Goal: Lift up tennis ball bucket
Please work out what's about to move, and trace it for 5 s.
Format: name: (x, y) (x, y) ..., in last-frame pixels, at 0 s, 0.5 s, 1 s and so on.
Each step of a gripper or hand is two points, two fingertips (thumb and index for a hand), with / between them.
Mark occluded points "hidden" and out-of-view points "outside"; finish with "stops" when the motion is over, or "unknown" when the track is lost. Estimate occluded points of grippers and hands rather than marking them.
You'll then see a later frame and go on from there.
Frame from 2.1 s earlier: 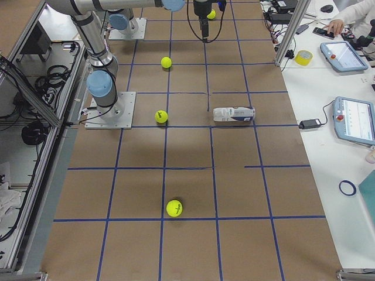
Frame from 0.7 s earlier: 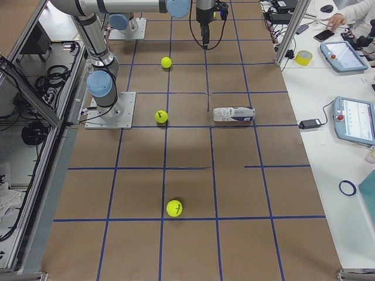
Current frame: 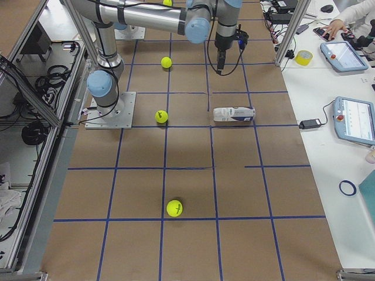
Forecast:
clear tennis ball can with white label: (234, 114) (234, 114) (234, 114) (234, 114) (234, 113) (233, 103) (232, 93) (228, 80) (224, 68) (221, 63) (218, 58)
human hand, white sleeve on the left: (328, 32)/(322, 35) (328, 31)/(323, 34) (328, 31)/(323, 34) (325, 29)/(319, 30) (319, 26)/(312, 23) (321, 25)/(315, 24) (324, 25)/(317, 24) (326, 25)/(320, 27) (327, 25)/(322, 29) (325, 25)/(319, 27) (323, 26)/(317, 25)
robot's right gripper: (220, 62)/(219, 74) (247, 86)/(247, 98) (250, 102)/(251, 115) (249, 110)/(252, 122) (247, 111)/(250, 122) (246, 108)/(249, 117) (246, 92)/(250, 101) (236, 67)/(244, 75) (226, 57)/(237, 61) (217, 48)/(228, 50) (210, 46)/(220, 45)

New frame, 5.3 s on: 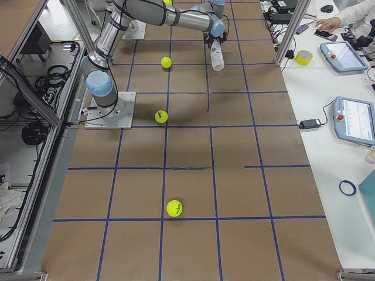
human hand, white sleeve on the left: (322, 26)/(315, 24) (325, 25)/(319, 26) (328, 25)/(323, 28) (331, 24)/(326, 25) (340, 23)/(335, 23) (351, 25)/(347, 24) (350, 24)/(346, 23) stops
robot's left gripper: outside outside outside outside outside outside (204, 4)/(205, 10) (206, 25)/(207, 29) (211, 36)/(211, 39) (212, 43)/(212, 43) (213, 40)/(213, 40)
robot's right gripper: (209, 48)/(219, 47) (208, 47)/(218, 46) (207, 44)/(217, 44) (206, 41)/(218, 41) (210, 39)/(224, 39) (222, 41)/(236, 43) (222, 33)/(236, 40) (216, 24)/(228, 34) (214, 25)/(225, 36) (213, 26)/(219, 39) (213, 27)/(216, 40)

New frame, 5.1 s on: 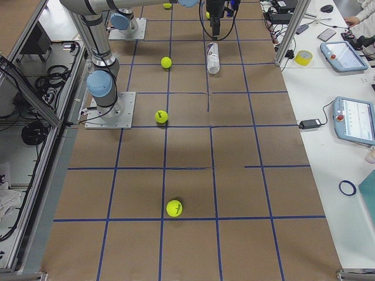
clear tennis ball can with white label: (213, 58) (213, 58) (213, 58) (213, 57) (214, 55) (216, 45) (220, 33) (223, 23) (222, 27) (219, 29) (220, 30)
robot's left gripper: (214, 40)/(214, 40) (214, 41)/(215, 42) (212, 45)/(216, 44) (212, 48)/(215, 46) (214, 44)/(215, 44) (218, 30)/(218, 30) (222, 16)/(222, 17) (223, 15)/(223, 15) (222, 20)/(222, 21) (220, 24)/(220, 25) (220, 22)/(221, 27)
robot's right gripper: (213, 28)/(215, 40) (204, 31)/(203, 43) (203, 30)/(202, 42) (202, 30)/(201, 42) stops

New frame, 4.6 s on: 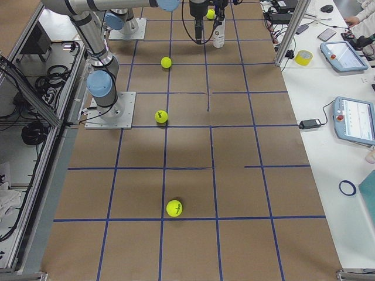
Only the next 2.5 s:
robot's left gripper: (220, 24)/(220, 25) (220, 20)/(221, 26) outside/(221, 8) outside/(203, 0) outside outside

